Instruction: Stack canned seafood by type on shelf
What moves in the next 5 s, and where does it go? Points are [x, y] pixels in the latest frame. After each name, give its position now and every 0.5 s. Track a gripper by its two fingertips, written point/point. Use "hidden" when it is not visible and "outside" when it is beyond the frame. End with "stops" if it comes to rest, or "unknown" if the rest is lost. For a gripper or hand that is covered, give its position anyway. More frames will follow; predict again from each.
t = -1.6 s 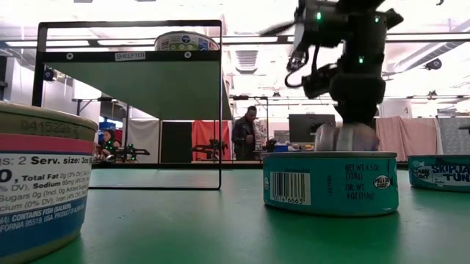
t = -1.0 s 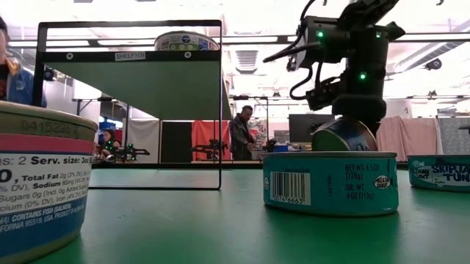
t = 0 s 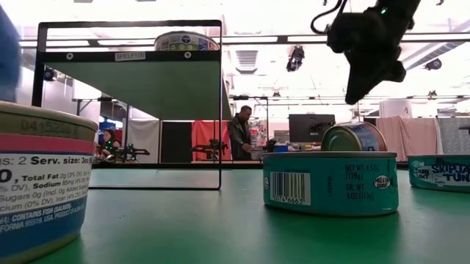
blue and pink salmon can: [353, 149] [353, 149] [353, 149] [353, 149] [351, 149] [347, 140] [342, 128] [335, 113] [316, 85] [296, 57] [280, 36]
robot's right gripper: [350, 102]/[350, 102] [361, 94]/[361, 94] [349, 99]/[359, 100] [344, 108]/[368, 106] [344, 136]/[369, 130] [342, 147]/[362, 143] [344, 142]/[356, 140] [336, 106]/[340, 105] [324, 69]/[316, 67] [301, 50]/[293, 38] [283, 40]/[278, 33]

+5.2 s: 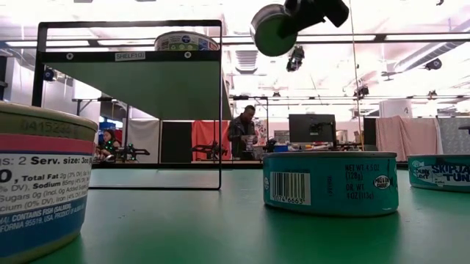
blue and pink salmon can: [274, 30] [272, 40] [269, 46] [266, 45] [262, 41] [258, 37] [245, 39] [242, 52] [236, 53] [229, 52] [223, 52]
robot's right gripper: [281, 35]/[277, 28] [279, 46]/[274, 37] [277, 55]/[273, 46] [270, 49]/[267, 41] [270, 50]/[267, 41] [268, 47]/[264, 37] [249, 45]/[247, 35] [247, 61]/[245, 51] [247, 61]/[245, 50] [242, 54]/[239, 44] [228, 66]/[226, 55]

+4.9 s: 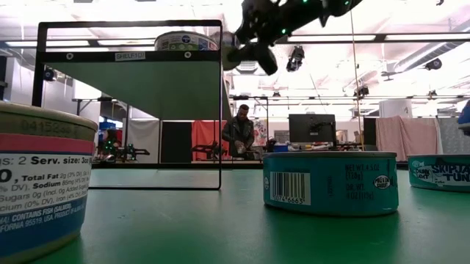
blue and pink salmon can: [223, 51] [220, 57] [219, 62] [220, 64] stops
robot's right gripper: [229, 59]/[227, 48] [224, 70]/[222, 59] stops

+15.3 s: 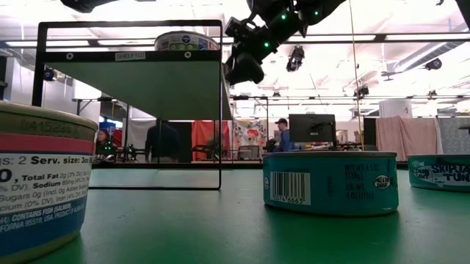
robot's right gripper: [221, 84]/[221, 73] [226, 86]/[225, 77] [226, 84]/[224, 75] [235, 62]/[234, 59] [240, 37]/[237, 39] outside outside outside [347, 6]/[342, 13] [342, 9]/[336, 16] [332, 17]/[328, 22]

